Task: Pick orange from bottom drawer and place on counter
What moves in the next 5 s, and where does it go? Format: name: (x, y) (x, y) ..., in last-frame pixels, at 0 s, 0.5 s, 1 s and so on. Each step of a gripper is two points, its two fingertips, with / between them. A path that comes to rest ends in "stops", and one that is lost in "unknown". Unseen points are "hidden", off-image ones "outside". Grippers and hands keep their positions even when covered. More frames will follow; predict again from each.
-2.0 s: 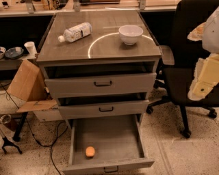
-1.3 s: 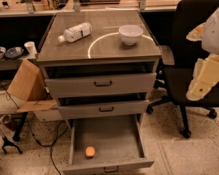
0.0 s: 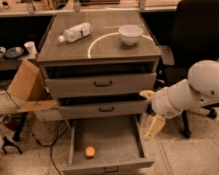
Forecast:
robot gripper: (140, 93)/(145, 139) (131, 99)/(134, 141) (116, 109)/(119, 146) (106, 118)/(109, 151) (104, 121)/(107, 154) (102, 126)/(104, 157) (102, 131)/(100, 161) (102, 136)/(98, 163) (103, 137)/(96, 163) (103, 138)/(94, 162) (103, 137)/(92, 161)

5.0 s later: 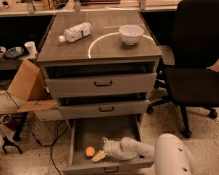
orange: (90, 152) (90, 152) (90, 152) (90, 152) (90, 151) (90, 151) (90, 151) (93, 145) (97, 135) (104, 127) (113, 121)
robot gripper: (103, 137)/(92, 161) (100, 137)/(89, 159) (97, 138)/(86, 160) (97, 140)/(87, 160) (96, 142)/(88, 156) (94, 144)/(88, 157) (93, 146)/(88, 157) (96, 140)/(91, 151) (100, 130)/(96, 141) (106, 122)/(103, 133) (115, 116)/(113, 127)

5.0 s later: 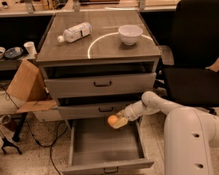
orange: (113, 121) (118, 119) (123, 117) (121, 111) (109, 98) (99, 80) (101, 73) (101, 59) (102, 45) (102, 40) (103, 38)
robot gripper: (115, 116)/(113, 127) (120, 113)/(118, 125) (125, 111)/(124, 123) (123, 104)/(121, 118) (111, 90)/(108, 107) (101, 71)/(99, 89) (102, 64)/(100, 82) (103, 50)/(100, 68) (103, 37)/(100, 54) (104, 32)/(101, 49) (105, 30)/(101, 47)

